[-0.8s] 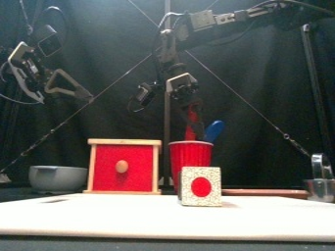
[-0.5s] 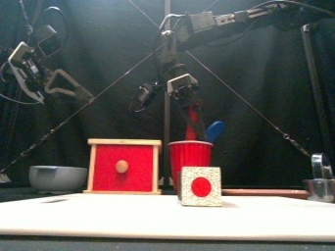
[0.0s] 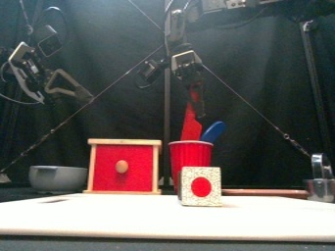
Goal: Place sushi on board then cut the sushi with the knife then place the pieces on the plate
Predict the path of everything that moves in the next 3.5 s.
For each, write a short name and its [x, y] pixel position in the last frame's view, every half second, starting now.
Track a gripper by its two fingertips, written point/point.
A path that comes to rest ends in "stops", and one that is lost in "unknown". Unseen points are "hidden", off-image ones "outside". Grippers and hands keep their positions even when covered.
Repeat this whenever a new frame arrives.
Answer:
red plastic knife: [192, 124] [193, 88] [196, 53] [200, 51] [201, 66] [196, 93] [195, 106] [193, 109]
left gripper: [93, 98]/[91, 101] [94, 95]/[92, 99] [96, 84]/[93, 87] [97, 73]/[95, 76] [104, 68]/[103, 76] [116, 72]/[121, 90] [138, 88]/[141, 106] [155, 109]/[154, 124]
right gripper: [202, 117]/[198, 116] [209, 74]/[205, 73] [216, 46]/[213, 45] [224, 51]/[221, 49] [228, 70]/[225, 68] [226, 98]/[223, 95] [225, 109]/[223, 106] [224, 112]/[221, 109]

